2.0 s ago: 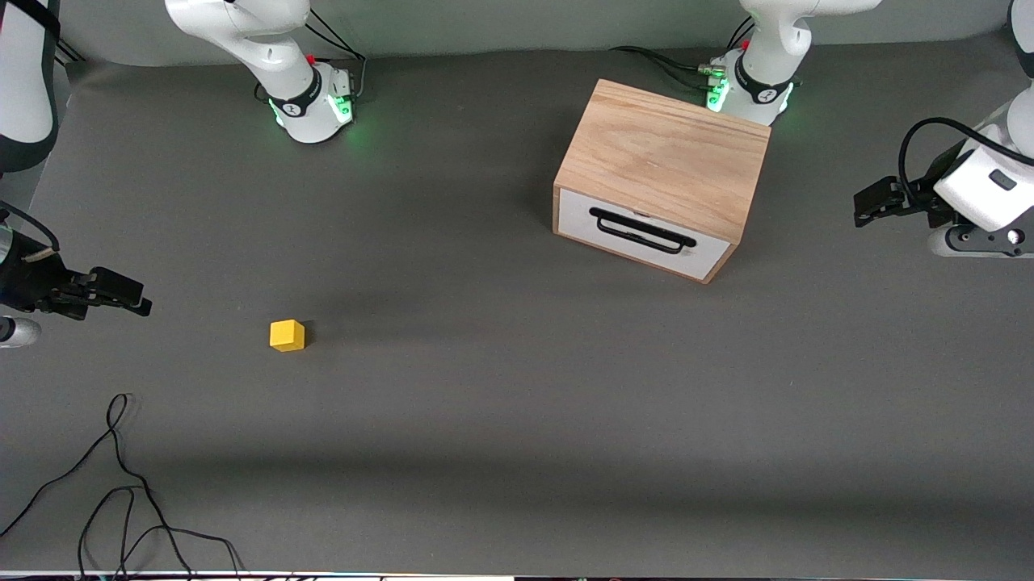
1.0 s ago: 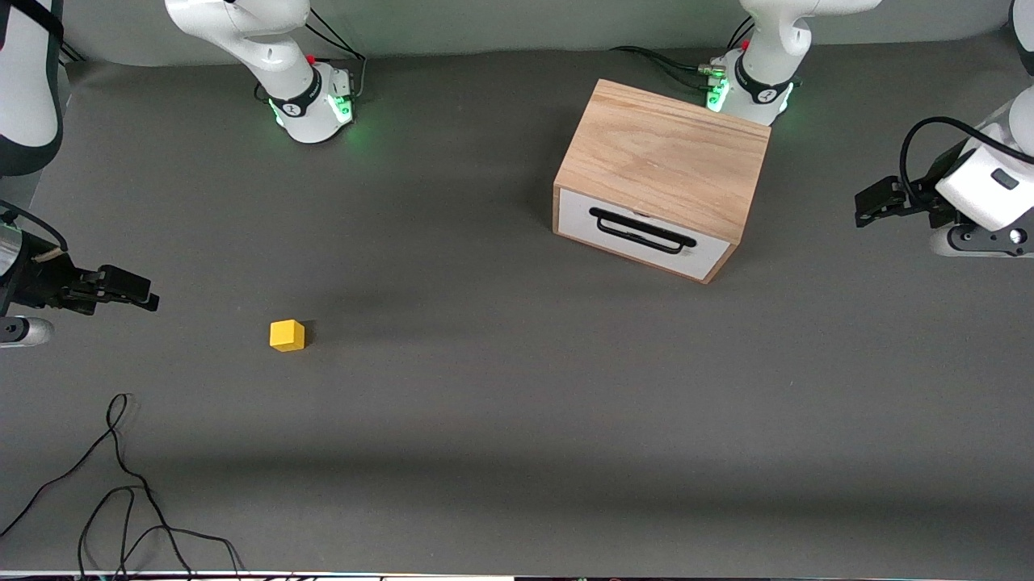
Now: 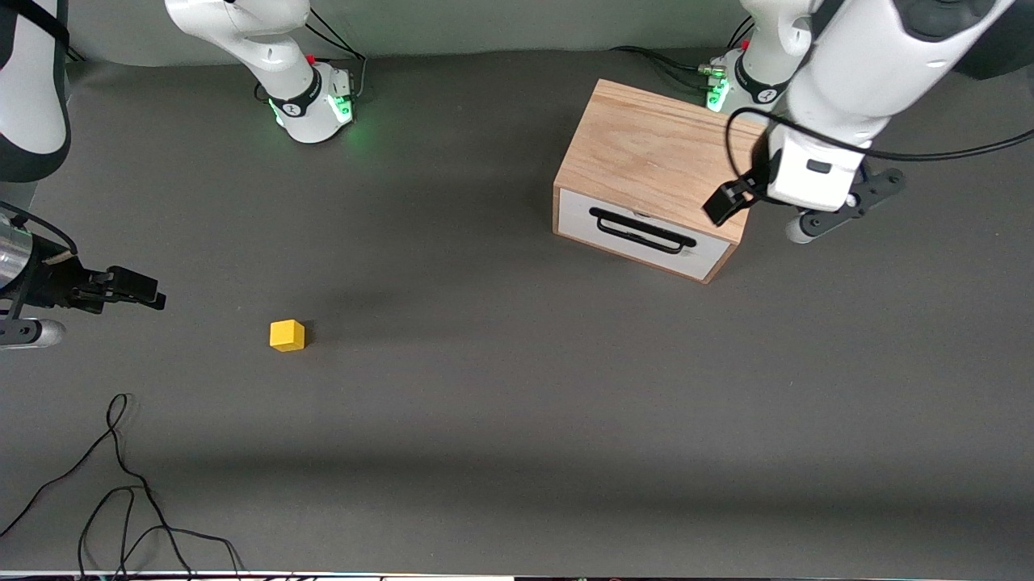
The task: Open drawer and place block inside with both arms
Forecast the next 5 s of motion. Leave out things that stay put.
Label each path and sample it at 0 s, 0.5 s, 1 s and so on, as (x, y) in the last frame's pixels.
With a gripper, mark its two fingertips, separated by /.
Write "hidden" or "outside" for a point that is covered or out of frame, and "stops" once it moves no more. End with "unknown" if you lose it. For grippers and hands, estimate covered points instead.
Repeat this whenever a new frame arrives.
robot's left gripper: (719, 219)/(774, 192) (672, 246)/(686, 192) (673, 251)/(680, 195) (650, 254)/(662, 203) (638, 262)/(650, 215) (635, 271)/(648, 226) (631, 275)/(644, 231) (628, 280)/(641, 237) (627, 283)/(641, 240) (628, 292)/(641, 249) (624, 308)/(637, 264)

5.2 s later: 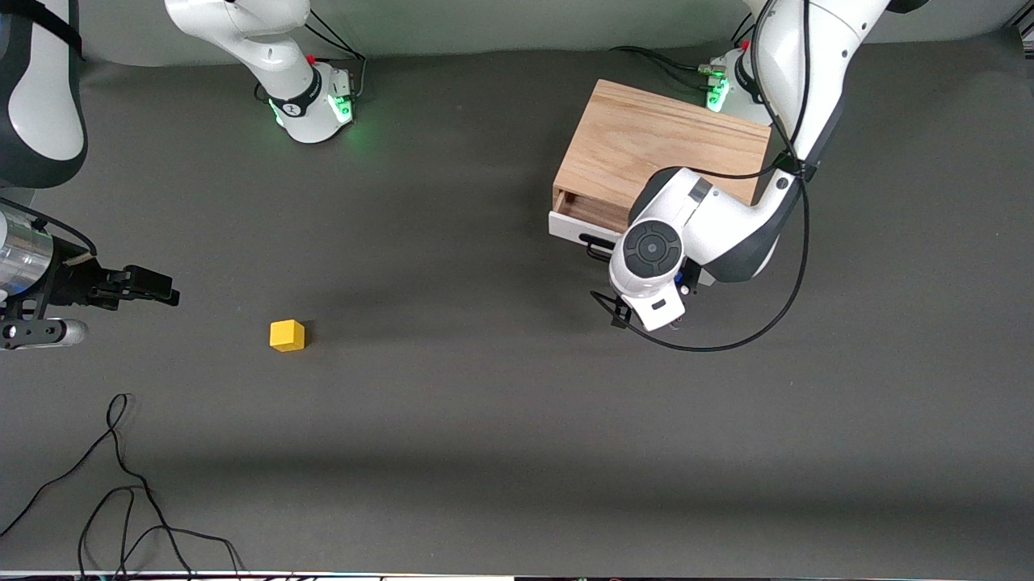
white-fronted wooden drawer: (649, 213) (643, 228) (640, 237) (636, 247) stops
robot's left gripper: (621, 312)/(633, 269) (616, 329)/(628, 285) (614, 341)/(626, 296) (610, 355)/(622, 310) (607, 360)/(621, 315) (606, 361)/(620, 317) (605, 361)/(620, 317) (605, 360)/(620, 317) (604, 359)/(621, 316) (601, 352)/(620, 309) (605, 342)/(624, 299)

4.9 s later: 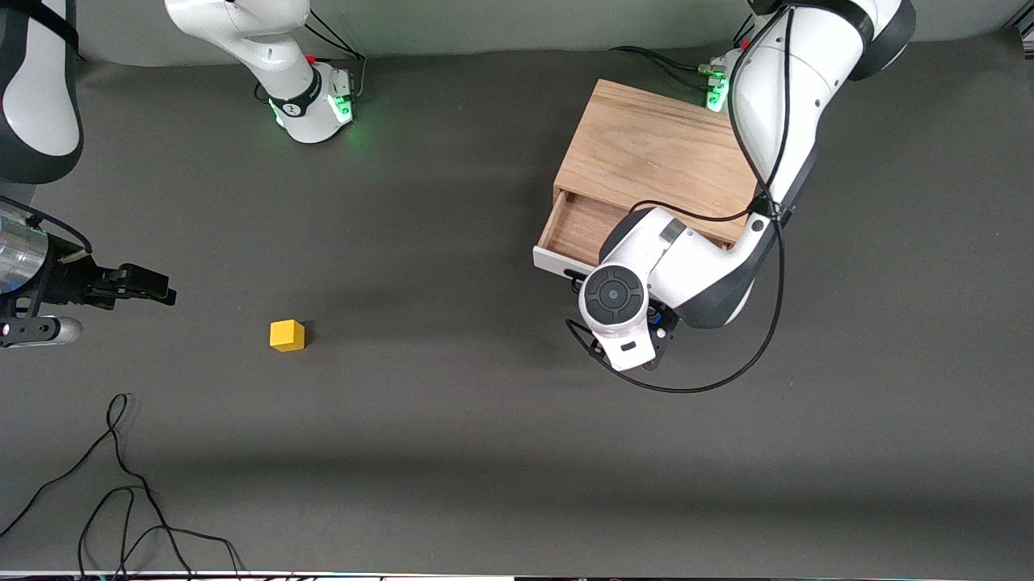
white-fronted wooden drawer: (635, 245) (635, 245) (634, 248) (631, 255) (630, 263) stops
robot's left gripper: (604, 343)/(623, 300) (605, 347)/(623, 303) (602, 351)/(620, 307) (600, 364)/(617, 321) (600, 369)/(616, 325) (599, 377)/(617, 332) (625, 348)/(654, 302) (762, 311)/(810, 270) (873, 258)/(941, 239) (902, 231)/(978, 222) (877, 222)/(949, 222)
robot's right gripper: (116, 303)/(172, 299) (116, 303)/(172, 299) (116, 304)/(172, 299) (119, 304)/(176, 299) (119, 304)/(176, 299) (119, 304)/(176, 299) (139, 318)/(194, 312) (222, 339)/(269, 334) (258, 335)/(300, 331) (270, 336)/(307, 333) (282, 335)/(307, 334)

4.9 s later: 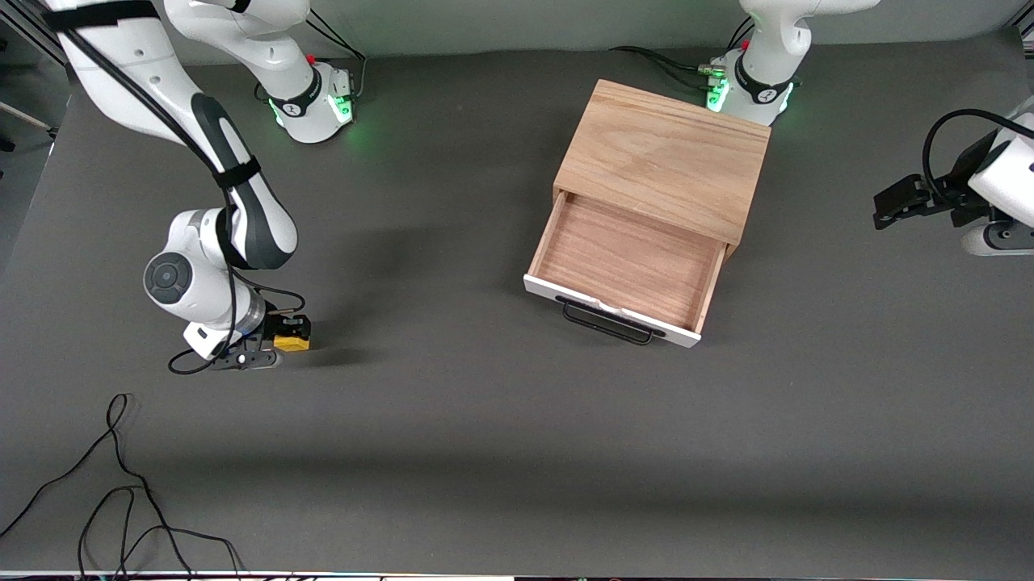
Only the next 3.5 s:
yellow block: (291, 337) (338, 313) (503, 245) (590, 260) (604, 266) (604, 270) stops
robot's right gripper: (280, 338)/(304, 336) (327, 310)/(356, 311) (487, 242)/(517, 247) (577, 257)/(606, 262) (592, 258)/(618, 264) (589, 261)/(614, 269) (587, 252)/(631, 266) (561, 248)/(610, 263)

